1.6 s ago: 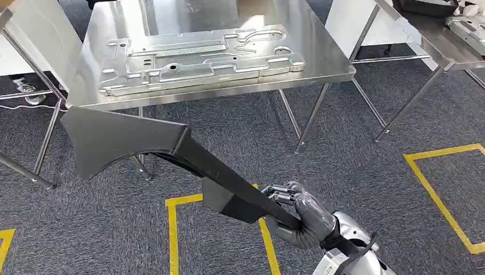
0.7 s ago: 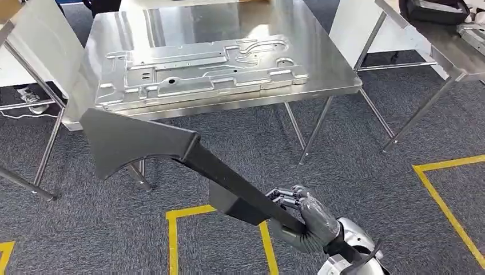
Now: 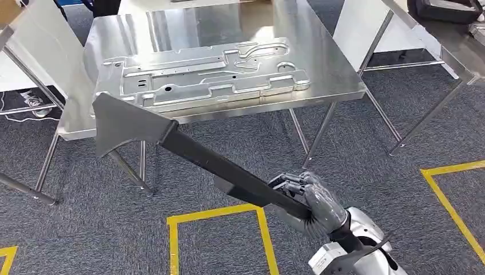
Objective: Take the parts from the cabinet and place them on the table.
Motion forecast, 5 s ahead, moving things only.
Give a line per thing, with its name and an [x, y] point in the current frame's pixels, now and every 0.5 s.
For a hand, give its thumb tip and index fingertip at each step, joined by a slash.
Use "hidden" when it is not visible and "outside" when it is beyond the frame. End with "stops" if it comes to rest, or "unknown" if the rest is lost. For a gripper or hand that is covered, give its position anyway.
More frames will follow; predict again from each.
black plastic license plate bracket: [199, 157] [200, 162] [202, 167] [200, 166] [198, 161] [199, 156] [201, 150] [241, 117] [265, 95] [275, 83] [289, 70]
right robot hand: [273, 205]/[268, 185] [274, 210]/[269, 188] [275, 214]/[270, 192] [273, 213]/[268, 190] [271, 209]/[266, 186] [272, 206]/[267, 183] [275, 200]/[269, 177] [307, 169]/[302, 145] [327, 147]/[321, 123] [334, 135]/[329, 110] [343, 115]/[337, 93]

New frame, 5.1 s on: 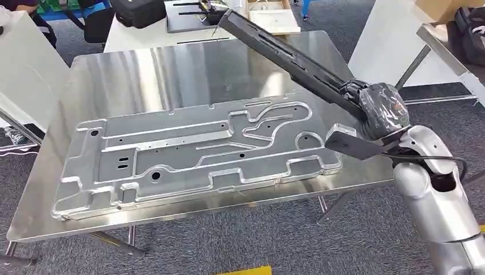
black plastic license plate bracket: [292, 67] [252, 79] [217, 106] [204, 136] [221, 152] [233, 154] [235, 151] [232, 147] [232, 145] [234, 145] [223, 139]
right robot hand: [345, 111]/[339, 89] [300, 109]/[295, 89] [261, 126]/[256, 107] [243, 149]/[236, 132] [251, 160]/[241, 143] [259, 163]/[245, 145] [272, 160]/[259, 131] [291, 149]/[287, 97] [344, 170]/[347, 92] [419, 212]/[430, 105] [465, 231]/[478, 170]

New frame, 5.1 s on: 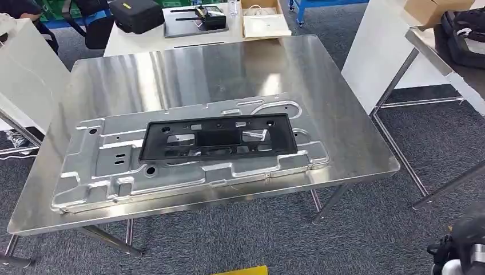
black plastic license plate bracket: [219, 137] [230, 125] [217, 109] [220, 93] [223, 77] [228, 63] [224, 53] [230, 44] [224, 39] stops
right robot hand: [470, 232]/[483, 190] [463, 225]/[482, 194] [406, 223]/[422, 192] outside outside outside outside outside outside outside outside

